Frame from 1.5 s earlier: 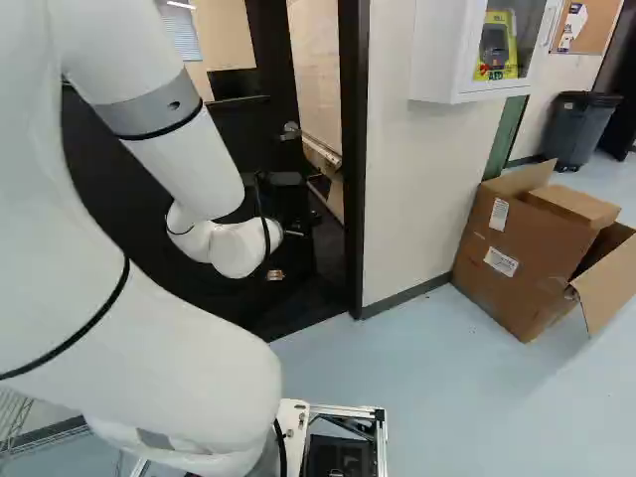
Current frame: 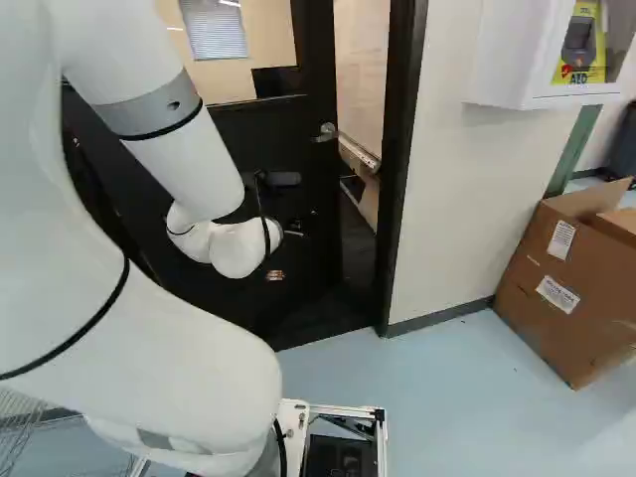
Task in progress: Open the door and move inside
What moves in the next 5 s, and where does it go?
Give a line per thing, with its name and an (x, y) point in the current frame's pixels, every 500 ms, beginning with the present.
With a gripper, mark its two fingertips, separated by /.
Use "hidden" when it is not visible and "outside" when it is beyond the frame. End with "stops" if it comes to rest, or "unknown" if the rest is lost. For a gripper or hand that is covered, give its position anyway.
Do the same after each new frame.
dark door with window: (221, 167) (232, 168) (243, 170) (249, 171) (249, 171) (249, 171) (249, 171) (249, 171) (249, 171) (245, 170) (241, 169)
black robot gripper: (320, 220)/(315, 215) (320, 220)/(315, 215) (320, 220)/(315, 215) (321, 220)/(316, 215) (322, 220)/(317, 215) (323, 220)/(318, 215) (324, 218)/(320, 213) (325, 215)/(320, 210) (324, 212)/(320, 207) (319, 208)/(315, 203) (314, 205)/(310, 200)

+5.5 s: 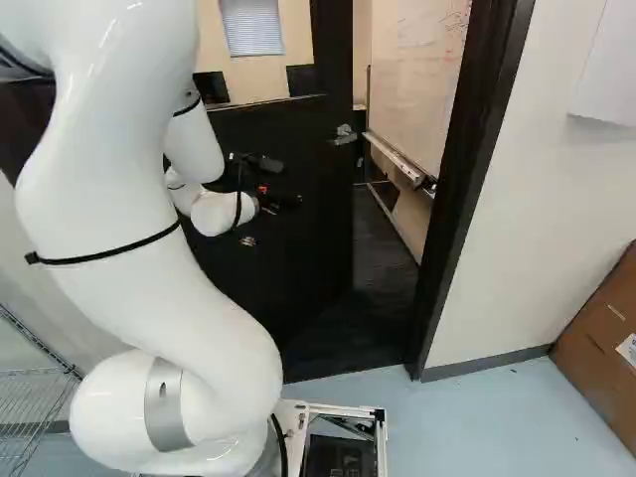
dark door with window: (235, 167) (229, 165) (222, 164) (215, 162) (209, 160) (201, 158) (193, 157) (186, 156) (179, 155) stops
black robot gripper: (302, 202)/(299, 197) (294, 199)/(291, 194) (287, 197)/(284, 192) (279, 193)/(275, 188) (273, 191)/(269, 186) (265, 189)/(261, 184) (259, 187)/(255, 182) (253, 186)/(249, 181) (247, 186)/(243, 181) (251, 188)/(247, 183) (261, 188)/(257, 183)

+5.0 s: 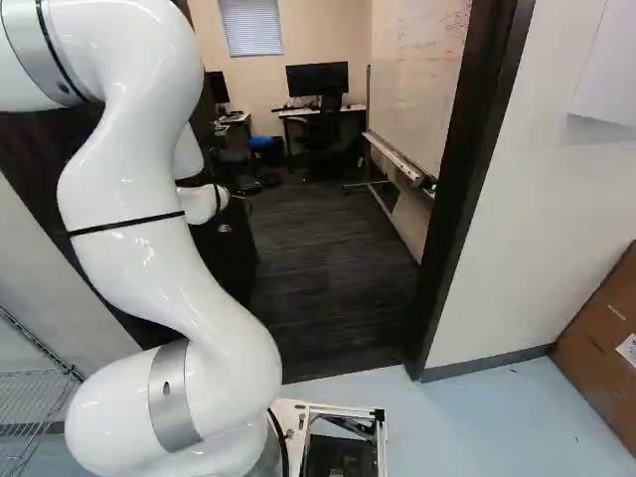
black robot gripper: (261, 188)/(257, 183) (266, 188)/(262, 183) (274, 188)/(270, 183) (288, 191)/(284, 186) (304, 202)/(300, 196) (316, 215)/(311, 209) (322, 227)/(316, 221) (324, 233)/(318, 226) stops

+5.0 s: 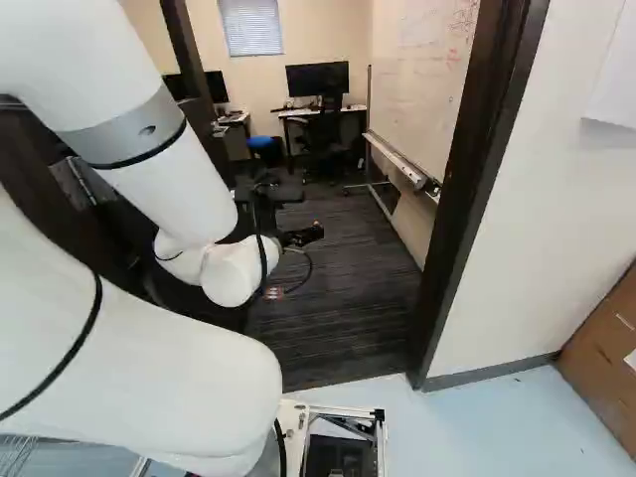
dark door with window: (167, 158) (145, 165) (129, 177) (123, 189) (123, 203) (116, 215) (106, 223) (93, 234) (80, 247) (66, 264) (47, 293)

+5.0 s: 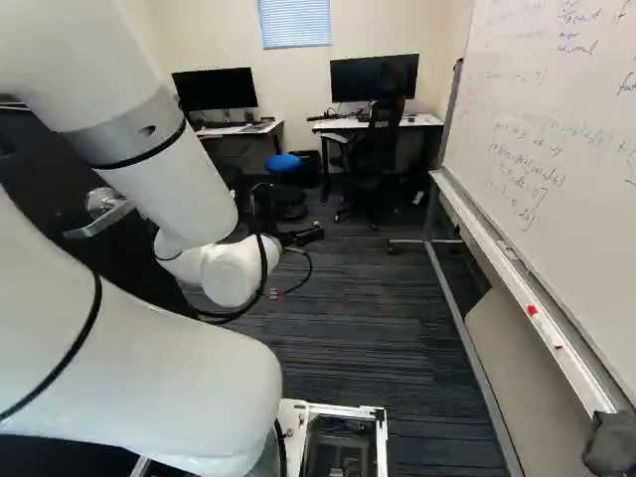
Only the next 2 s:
dark door with window: (47, 293) (22, 323) hidden hidden hidden

